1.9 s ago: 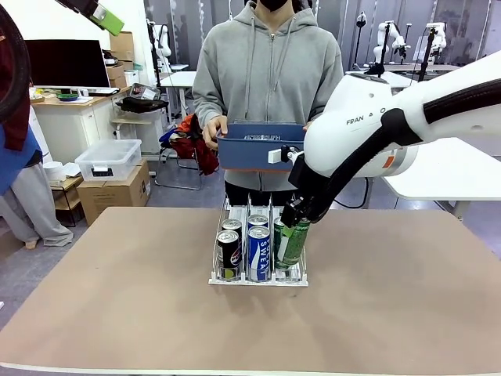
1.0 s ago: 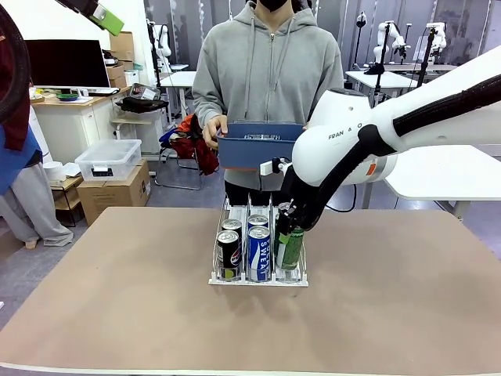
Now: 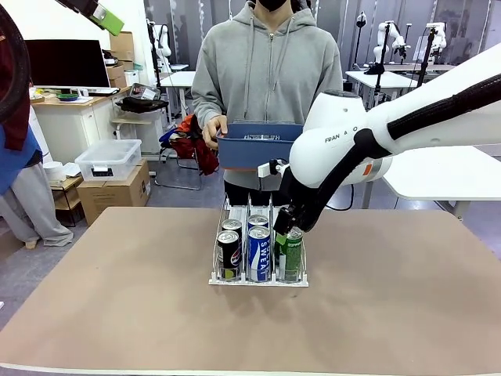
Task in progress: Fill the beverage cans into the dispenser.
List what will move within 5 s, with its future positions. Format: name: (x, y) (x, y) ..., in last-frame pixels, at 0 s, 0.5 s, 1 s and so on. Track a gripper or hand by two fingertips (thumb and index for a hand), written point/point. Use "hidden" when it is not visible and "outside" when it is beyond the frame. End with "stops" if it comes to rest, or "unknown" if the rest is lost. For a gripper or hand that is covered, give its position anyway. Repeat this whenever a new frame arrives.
hand on the left: (225, 132)/(216, 146) (225, 132)/(218, 147) (226, 132)/(218, 147) (226, 132)/(218, 147) (226, 132)/(218, 148) (226, 132)/(217, 148) (225, 132)/(217, 147) (226, 132)/(219, 147) (226, 132)/(219, 147) (231, 121)/(226, 132) (245, 118)/(241, 127)
hand on the right: outside outside outside outside outside (304, 133)/(311, 160) (302, 135)/(311, 159) (303, 135)/(312, 157) (303, 134)/(312, 156) (302, 132)/(311, 153) (302, 128)/(311, 148)
robot's right gripper: (300, 228)/(280, 242) (302, 220)/(282, 235) (301, 224)/(280, 238) (298, 220)/(280, 235) (312, 170)/(300, 183) (341, 112)/(329, 121) (378, 55)/(362, 59) (402, 26)/(382, 26) (409, 15)/(388, 14) stops

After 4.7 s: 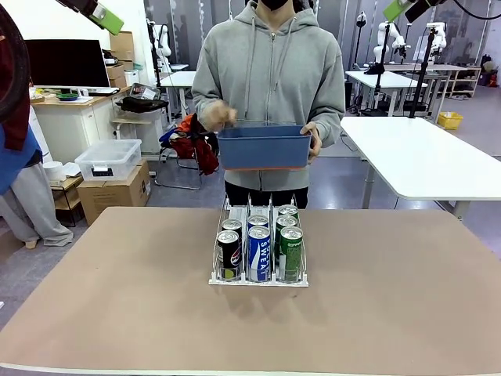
black Pepsi can: hidden hidden (224, 73) (191, 68) (164, 92) (163, 98) (173, 95) (174, 94) (173, 97) stops
blue plastic bin: (264, 146) (264, 141) (263, 137) (257, 137) (247, 139) (251, 142) (257, 145) (260, 146) stops
hand on the left: (234, 114)/(231, 123) (252, 121)/(249, 130) (234, 88)/(237, 96) (195, 70)/(187, 72) (180, 91)/(159, 103) (180, 95)/(159, 109) (191, 91)/(170, 108) (193, 92)/(171, 109) (193, 94)/(170, 111) stops
hand on the right: (301, 132)/(311, 152) (303, 125)/(311, 146) (301, 124)/(310, 143) (294, 125)/(304, 145) (285, 127)/(295, 147) (290, 130)/(300, 151) (296, 132)/(305, 153) (300, 133)/(310, 154) stops
robot's left gripper: (118, 29)/(106, 22) (118, 29)/(106, 22) (118, 29)/(106, 22) (118, 29)/(106, 22) (118, 29)/(106, 22) (118, 29)/(106, 22) (118, 29)/(106, 22) (126, 30)/(111, 23) (141, 48)/(122, 35) (155, 61)/(134, 46) (164, 74)/(144, 61)

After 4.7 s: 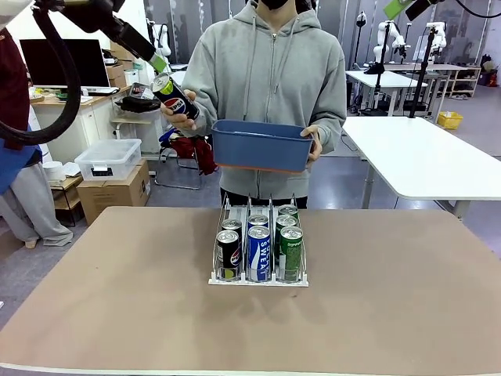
robot's left gripper: (160, 67)/(140, 53) (168, 78)/(147, 66) (174, 89)/(153, 79) (175, 102)/(155, 92) (176, 100)/(156, 91) (178, 98)/(158, 89) (179, 96)/(160, 86) (182, 99)/(165, 90) (177, 95)/(164, 90) stops

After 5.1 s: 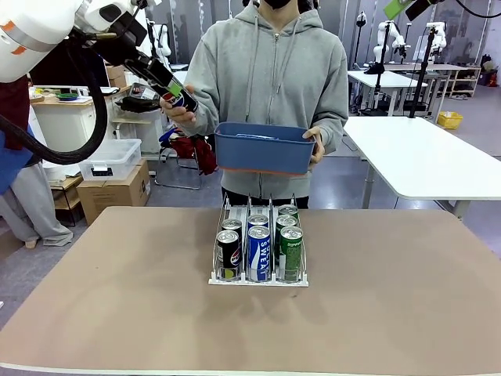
black Pepsi can: (174, 92) (174, 92) (174, 93) (175, 94) (175, 94) (175, 95) (175, 104) (175, 130) (172, 150) (172, 153) (194, 191)
blue Pocari Sweat can: (257, 143) (255, 143) (250, 142) (244, 141) (249, 142) (258, 138) (261, 137) (261, 136) (263, 137) stops
blue plastic bin: (264, 148) (262, 148) (256, 146) (251, 146) (255, 147) (264, 143) (266, 142) (268, 141) (270, 142) stops
hand on the left: (193, 89)/(171, 107) (192, 89)/(171, 107) (199, 100)/(186, 124) (208, 123)/(208, 154) (210, 129)/(209, 157) (220, 125)/(215, 153) (225, 122)/(220, 153) (225, 122)/(221, 151) (228, 121)/(223, 152) stops
hand on the right: (304, 136)/(312, 158) (302, 135)/(311, 157) (296, 134)/(306, 157) (291, 134)/(300, 156) (295, 132)/(303, 155) (305, 126)/(313, 150) (307, 125)/(315, 149) (308, 125)/(316, 148) (310, 125)/(318, 147) stops
robot's left gripper: (176, 92)/(163, 86) (176, 92)/(163, 86) (176, 92)/(163, 86) (176, 92)/(163, 86) (176, 92)/(163, 86) (176, 92)/(163, 86) (176, 97)/(162, 90) (179, 127)/(165, 112) (177, 156)/(163, 137) (175, 158)/(162, 139) (198, 192)/(185, 173)

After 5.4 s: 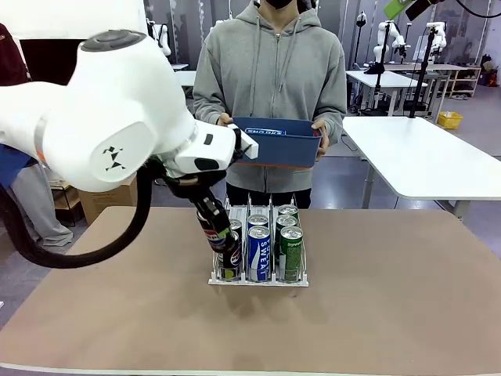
black Pepsi can: (216, 228) (220, 237) (223, 247) (225, 252) (225, 250) (226, 246) (224, 245) (224, 247) (226, 251) (228, 255) (229, 256)
black Pepsi can: (229, 255) (229, 255) (229, 255) (229, 255) (229, 254) (229, 249) (229, 244) stops
black Pepsi can: (233, 244) (233, 244) (233, 244) (233, 244) (233, 242) (233, 238) (233, 233) stops
hand on the left: (233, 121)/(226, 152) (232, 121)/(227, 152) (232, 121)/(227, 152) (232, 121)/(227, 152) (231, 121)/(227, 152) (231, 121)/(226, 152) (231, 121)/(226, 152) (231, 121)/(226, 152) (231, 122)/(226, 152) (232, 123)/(226, 151) (233, 118)/(229, 142)
robot's left gripper: (225, 234)/(210, 216) (230, 245)/(216, 226) (233, 251)/(219, 233) (230, 257)/(217, 240) (230, 252)/(216, 237) (234, 248)/(219, 235) (228, 246)/(213, 233) (230, 250)/(215, 238) (234, 252)/(217, 239) (235, 231)/(209, 216) (237, 232)/(209, 217)

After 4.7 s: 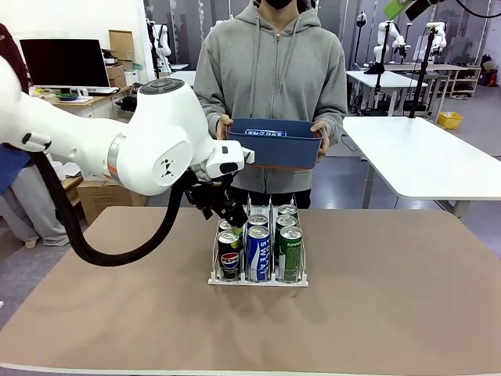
blue Pocari Sweat can: (266, 138) (265, 139) (265, 141) (264, 131) (263, 119) (259, 103) (225, 96) (186, 96) (178, 99) (178, 103) (185, 100)
blue plastic bin: (273, 143) (273, 144) (272, 144) (272, 143) (271, 141) (270, 139) (268, 136) (265, 132) (265, 134) (265, 137) (269, 142)
hand on the left: (232, 123)/(226, 151) (234, 115)/(231, 136) (236, 107)/(235, 120) (244, 105)/(246, 115) (253, 106)/(258, 113) (256, 100)/(263, 104) (229, 92)/(225, 101) (201, 91)/(182, 106) (193, 94)/(172, 112) (193, 97)/(172, 115) (202, 95)/(180, 114)
hand on the right: (312, 129)/(321, 149) (311, 129)/(321, 148) (310, 129)/(321, 148) (309, 128)/(320, 148) (308, 127)/(318, 147) (308, 126)/(317, 146) (306, 125)/(316, 144) (303, 123)/(314, 142) (302, 124)/(314, 143) (303, 126)/(315, 146) (308, 129)/(319, 150)
robot's left gripper: (236, 232)/(209, 216) (236, 233)/(208, 218) (235, 219)/(213, 204) (170, 144)/(161, 136) (139, 62)/(132, 59) (136, 37)/(128, 33) (135, 39)/(127, 35) (135, 39)/(127, 35) (135, 39)/(127, 35) (134, 39)/(127, 35) (139, 38)/(128, 31)

